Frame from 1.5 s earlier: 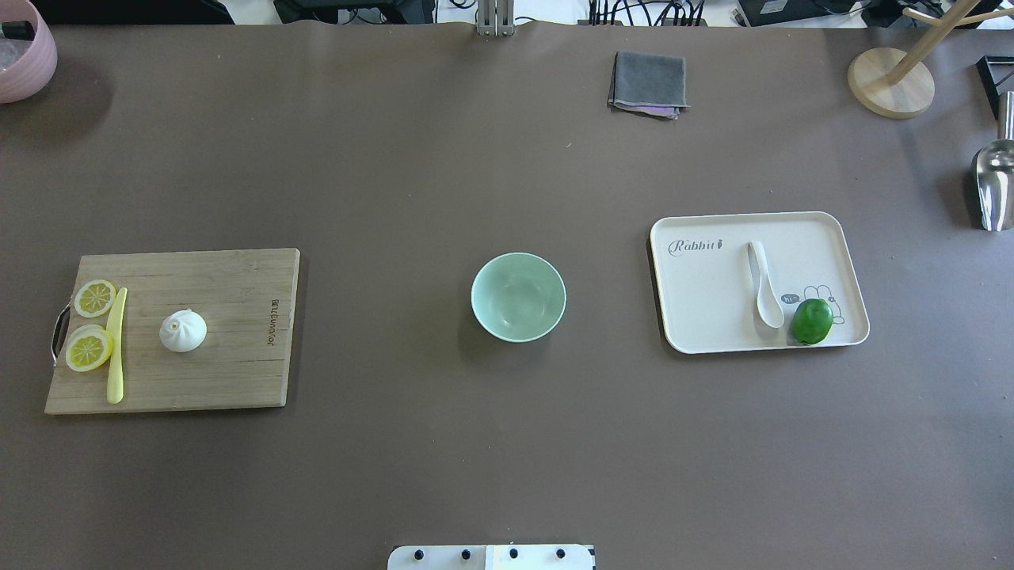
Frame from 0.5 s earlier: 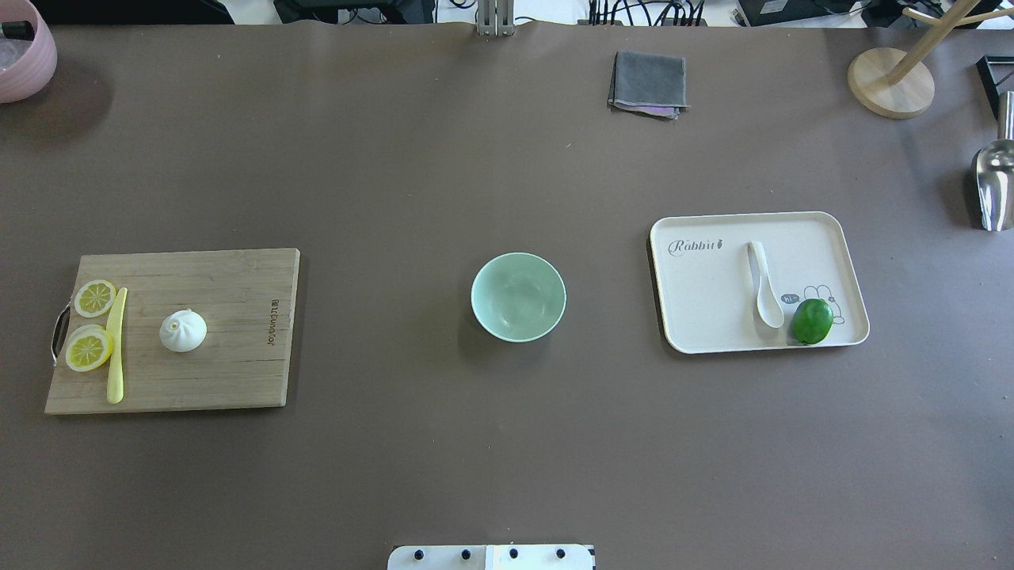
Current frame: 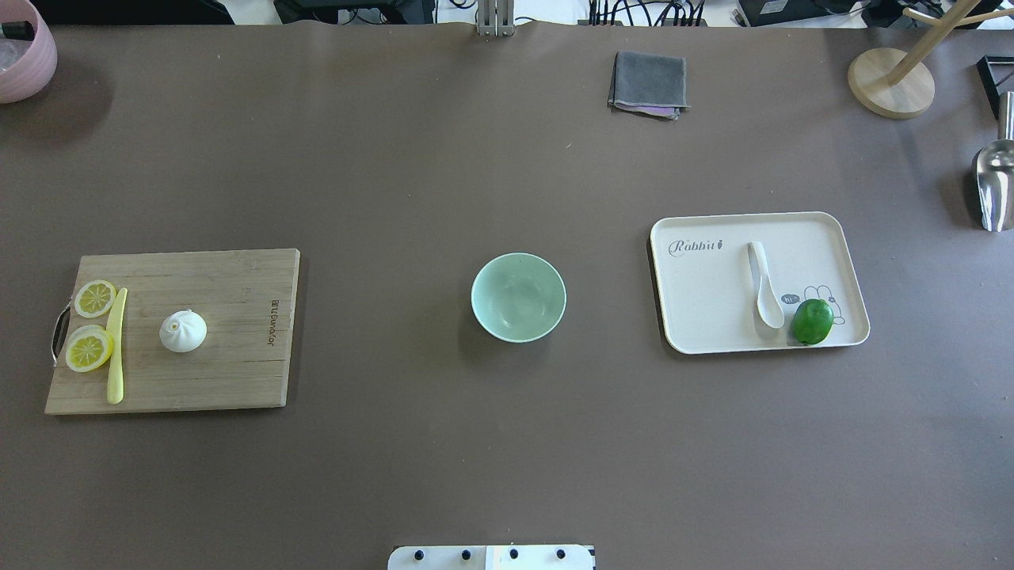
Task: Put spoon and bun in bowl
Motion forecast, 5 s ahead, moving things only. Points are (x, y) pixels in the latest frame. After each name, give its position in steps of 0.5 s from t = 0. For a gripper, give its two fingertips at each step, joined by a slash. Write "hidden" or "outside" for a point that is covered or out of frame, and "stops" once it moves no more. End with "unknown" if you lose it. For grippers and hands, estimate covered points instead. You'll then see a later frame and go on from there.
white ceramic spoon: (765, 288) (765, 288) (765, 288) (765, 288) (765, 288) (750, 284) (734, 279) (681, 278) (586, 281) (540, 288) (535, 293)
robot's left gripper: outside outside outside/(2, 159) outside/(4, 161) outside/(5, 162) outside/(7, 163) outside/(7, 164) outside/(8, 164) outside/(7, 166) outside/(7, 167) outside/(19, 170)
robot's right gripper: outside (969, 208)/outside (822, 219)/(886, 219) (759, 244)/(813, 245) (747, 264)/(788, 265) (744, 269)/(778, 271) (746, 268)/(756, 269) (677, 247)/(687, 251) (583, 250)/(592, 257) (550, 268)/(558, 275) (540, 238)/(580, 271)

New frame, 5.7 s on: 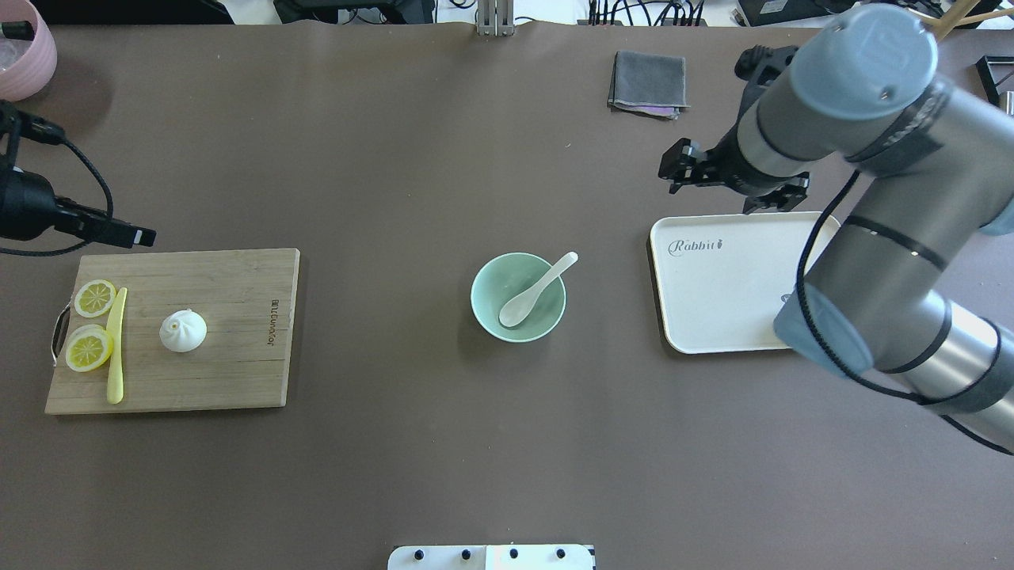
white steamed bun: (182, 331) (183, 330) (185, 330) (202, 321) (284, 288) (438, 262) (520, 267) (532, 278) (517, 301) (507, 317) (510, 318)
robot's left gripper: (125, 224)/(167, 242) (160, 276)/(202, 299) (178, 311)/(220, 337) (196, 320)/(223, 338) (293, 284)/(302, 289) (466, 266)/(474, 268) (518, 266)/(542, 272) (502, 264)/(558, 279) (500, 263)/(557, 277) (396, 221)/(449, 240) (167, 129)/(215, 159)
robot's right gripper: (678, 187)/(745, 205) (828, 150)/(898, 152) (872, 155)/(941, 154) (875, 156)/(944, 155) (877, 158)/(947, 158) (887, 170)/(957, 170) (889, 173)/(959, 174) (889, 174)/(959, 175) (895, 182)/(965, 183) (981, 231)/outside outside

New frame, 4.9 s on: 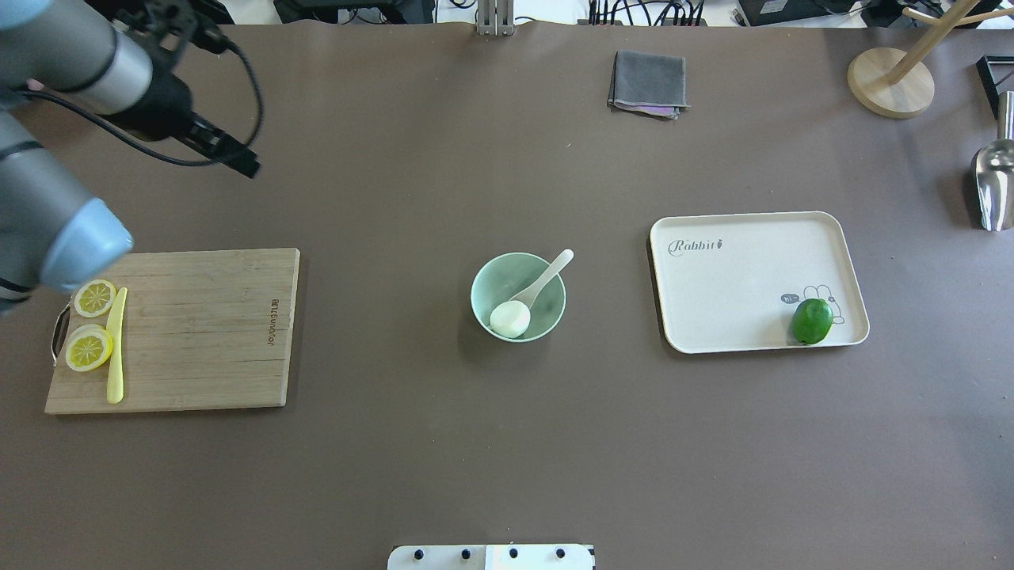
robot's left gripper: (221, 148)/(269, 176) outside outside outside outside stops

